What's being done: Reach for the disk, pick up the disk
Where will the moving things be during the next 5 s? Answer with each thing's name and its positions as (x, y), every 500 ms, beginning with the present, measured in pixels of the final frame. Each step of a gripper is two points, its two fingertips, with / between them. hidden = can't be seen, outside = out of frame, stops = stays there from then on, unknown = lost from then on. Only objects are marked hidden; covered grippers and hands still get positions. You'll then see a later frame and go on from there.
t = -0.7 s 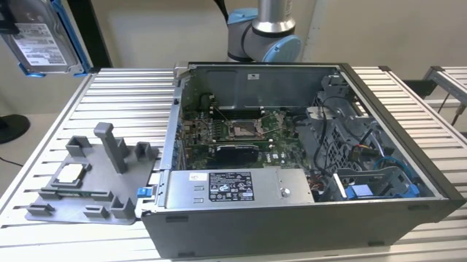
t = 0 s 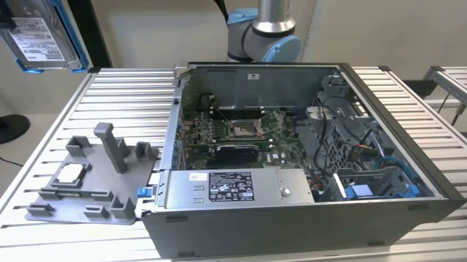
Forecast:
hard disk in blue caddy: (37, 22) (44, 21) (50, 21) (56, 21) (62, 21) (68, 21) (73, 21) (78, 21) (82, 21) (89, 21) (96, 21)
gripper: (17, 25)/(17, 25) (21, 25)/(21, 25) (30, 25)/(30, 25) (40, 25)/(40, 25) (46, 25)/(46, 25) (52, 25)/(52, 25) (58, 25)/(58, 25) (64, 25)/(64, 25) (69, 25)/(69, 25) (74, 25)/(74, 25) (84, 25)/(84, 25)

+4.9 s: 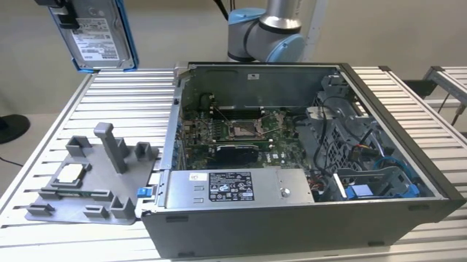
hard disk in blue caddy: (94, 21) (105, 21) (115, 21) (126, 21) (136, 21) (146, 21) (156, 21) (166, 21) (175, 21) (184, 21) (194, 21)
gripper: (82, 25)/(82, 25) (93, 25)/(93, 25) (105, 25)/(105, 25) (115, 25)/(115, 25) (126, 25)/(126, 25) (137, 25)/(137, 25) (147, 25)/(147, 25) (158, 25)/(158, 25) (168, 25)/(168, 25) (178, 25)/(178, 25) (187, 25)/(187, 25)

